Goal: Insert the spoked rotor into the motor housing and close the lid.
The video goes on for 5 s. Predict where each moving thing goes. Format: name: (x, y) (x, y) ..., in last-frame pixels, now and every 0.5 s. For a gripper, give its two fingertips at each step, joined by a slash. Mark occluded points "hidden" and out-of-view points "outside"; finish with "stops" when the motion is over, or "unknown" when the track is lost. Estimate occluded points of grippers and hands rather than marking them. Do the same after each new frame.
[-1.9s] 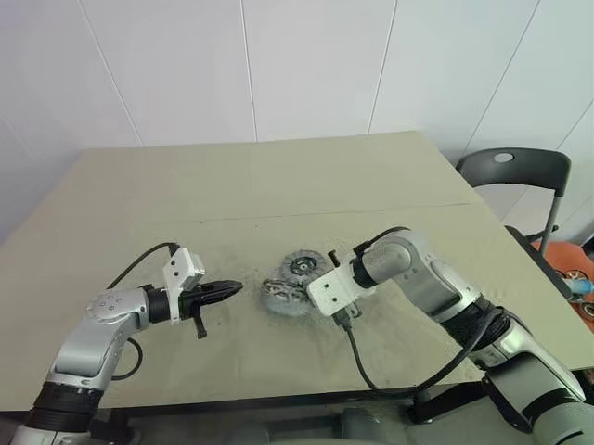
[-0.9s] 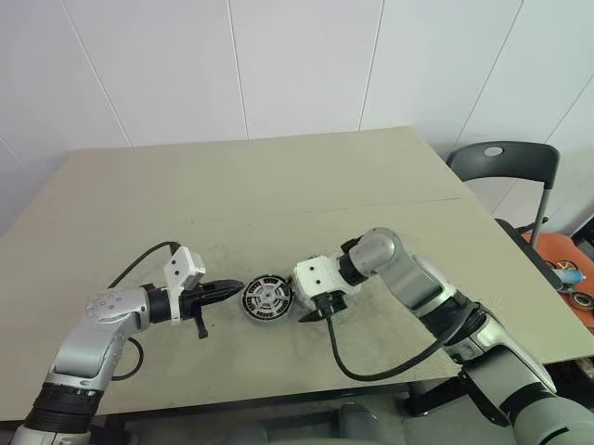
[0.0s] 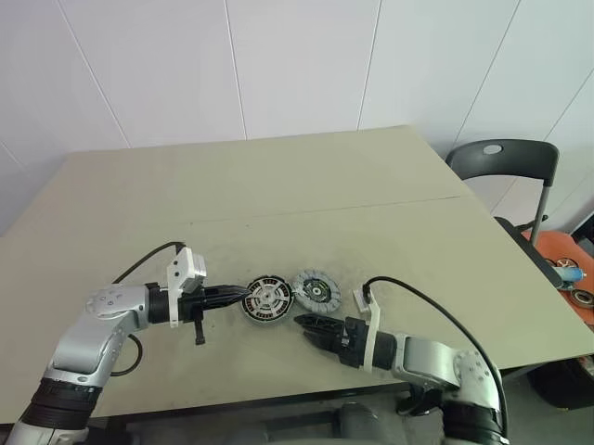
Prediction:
spoked rotor: (268, 298) (269, 296) (266, 294) (274, 290) (282, 289) (282, 299) hidden hidden hidden hidden (282, 308)
round gray motor housing: (268, 301) (269, 300) (266, 298) (274, 295) (282, 295) (283, 304) (283, 314) stops
round gray lid: (316, 291) (318, 290) (315, 274) (304, 267) (294, 270) (288, 292) (283, 311) (282, 312) (282, 311) (280, 308) (281, 302)
left gripper: (251, 291)/(246, 295) (246, 295)/(241, 299) (243, 291)/(238, 295) (244, 286)/(239, 291) (244, 283)/(240, 287) (245, 279)/(240, 283) (246, 276)/(241, 280) (248, 277)/(243, 281) (247, 279)/(242, 283) stops
right gripper: (294, 318)/(303, 333) (308, 290)/(321, 315) (311, 273)/(318, 285) (296, 264)/(301, 273) (285, 261)/(286, 274) (292, 272)/(283, 293) (270, 261)/(261, 280) (271, 281)/(264, 298) (274, 290)/(266, 317) (277, 287)/(265, 323) (278, 281)/(265, 310)

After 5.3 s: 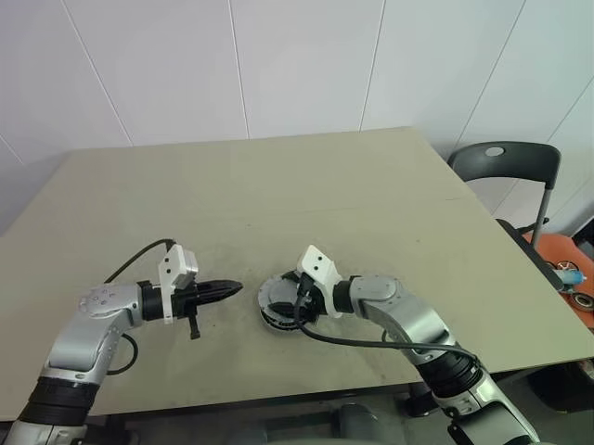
left gripper: (243, 286)/(239, 289) (242, 286)/(238, 290) (241, 286)/(237, 289) (242, 286)/(237, 289) (242, 286)/(238, 289) (245, 282)/(240, 286) (249, 279)/(244, 283) (251, 277)/(246, 281) (272, 295)/(266, 298) (284, 295)/(278, 299) (282, 297)/(277, 300)
right gripper: (281, 276)/(268, 306) (282, 280)/(270, 311) (281, 284)/(270, 317) (280, 283)/(269, 316) (279, 283)/(268, 314) (280, 285)/(270, 317) (281, 286)/(271, 319) (280, 283)/(268, 312) (281, 284)/(271, 314) (288, 281)/(273, 316) (307, 276)/(289, 289)

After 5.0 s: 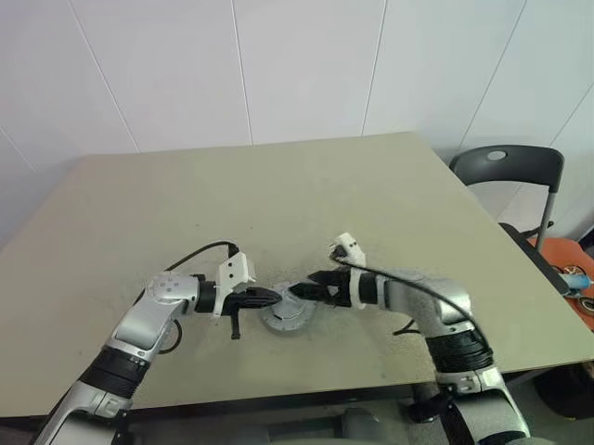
round gray motor housing: (287, 310) (272, 313) (257, 317) (246, 320) (241, 327) (242, 327) (241, 327) (243, 327) (241, 327) (241, 327) (236, 328)
round gray lid: (287, 306) (272, 308) (257, 311) (246, 313) (241, 323) (242, 322) (241, 323) (243, 323) (241, 323) (241, 323) (236, 324)
left gripper: (282, 297)/(277, 300) (280, 295)/(274, 299) (277, 292)/(271, 297) (272, 288)/(266, 291) (270, 288)/(265, 291) (245, 323)/(239, 326) (237, 328)/(231, 331) (240, 323)/(235, 325) (236, 323)/(230, 325) stops
right gripper: (307, 276)/(289, 289) (285, 299)/(281, 311) (263, 322)/(274, 332) (257, 321)/(267, 328) (271, 313)/(278, 317) (271, 311)/(278, 315) (269, 315)/(276, 319) (263, 315)/(270, 319) (264, 323)/(272, 326) (252, 317)/(269, 324) (242, 317)/(264, 327)

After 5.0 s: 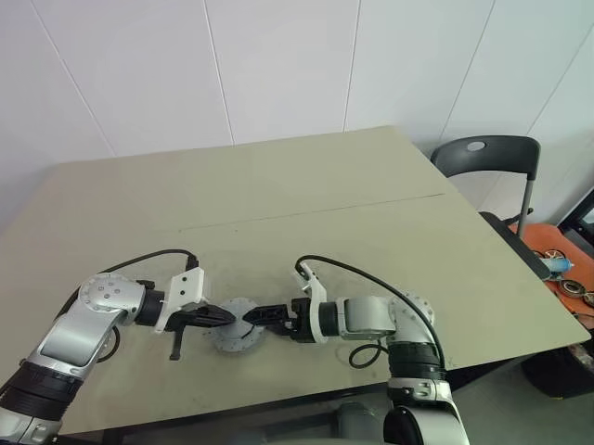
round gray motor housing: (237, 328) (233, 329) (231, 329) (229, 328) (254, 281) (268, 248) (267, 237) (261, 236) (250, 241) (249, 245) (192, 234)
round gray lid: (237, 324) (233, 325) (230, 324) (228, 324) (253, 273) (268, 239) (266, 226) (260, 227) (249, 234) (248, 238) (191, 228)
left gripper: (236, 319)/(230, 322) (236, 316)/(230, 319) (240, 309)/(235, 312) (251, 295)/(245, 298) (221, 240)/(216, 246) (250, 248)/(247, 257) (256, 236)/(250, 254) (257, 230)/(254, 252) (257, 225)/(253, 250) (257, 231)/(252, 256) (197, 219)/(196, 241)
right gripper: (242, 317)/(265, 327) (235, 318)/(261, 329) (240, 320)/(255, 327) (243, 317)/(253, 323) (267, 272)/(276, 284) (280, 242)/(286, 258) (280, 233)/(285, 252) (273, 233)/(279, 252) (264, 238)/(270, 254) (259, 227)/(267, 256) (259, 221)/(263, 248)

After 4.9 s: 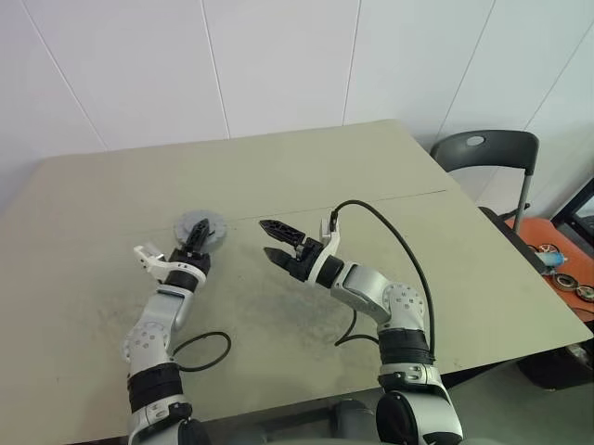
round gray motor housing: (201, 234) (132, 237) (124, 257) (116, 261) (97, 276) (85, 287) (108, 271) stops
round gray lid: (200, 227) (131, 231) (123, 250) (115, 255) (97, 270) (84, 283) (106, 266) stops
left gripper: (206, 219)/(204, 241) (138, 219)/(139, 241) (130, 238)/(132, 260) (121, 238)/(122, 261) (94, 256)/(98, 277) (55, 278)/(65, 298) (78, 222)/(67, 248) (97, 215)/(82, 221) (100, 252)/(82, 260) (155, 255)/(137, 251) (210, 259)/(192, 242)
right gripper: (259, 222)/(264, 248) (258, 221)/(262, 247) (258, 218)/(262, 244) (257, 218)/(261, 244) (256, 218)/(260, 243) (255, 218)/(259, 243) (253, 220)/(258, 245) (253, 221)/(258, 246) (254, 221)/(258, 246) (284, 227)/(277, 248) (313, 233)/(295, 251)

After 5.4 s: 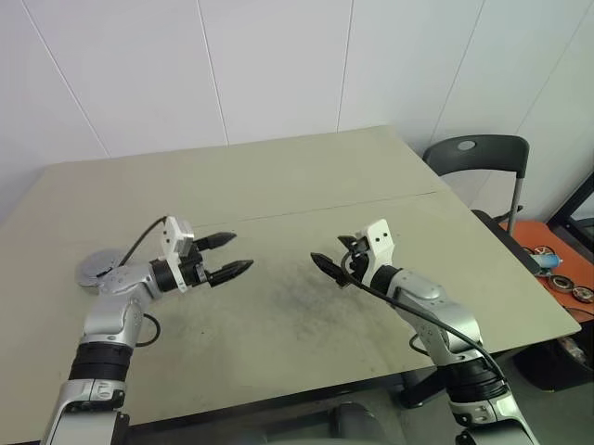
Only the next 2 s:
left gripper: (253, 261)/(237, 235) (253, 275)/(237, 247) (248, 273)/(231, 246) (244, 270)/(226, 245) (244, 268)/(225, 243)

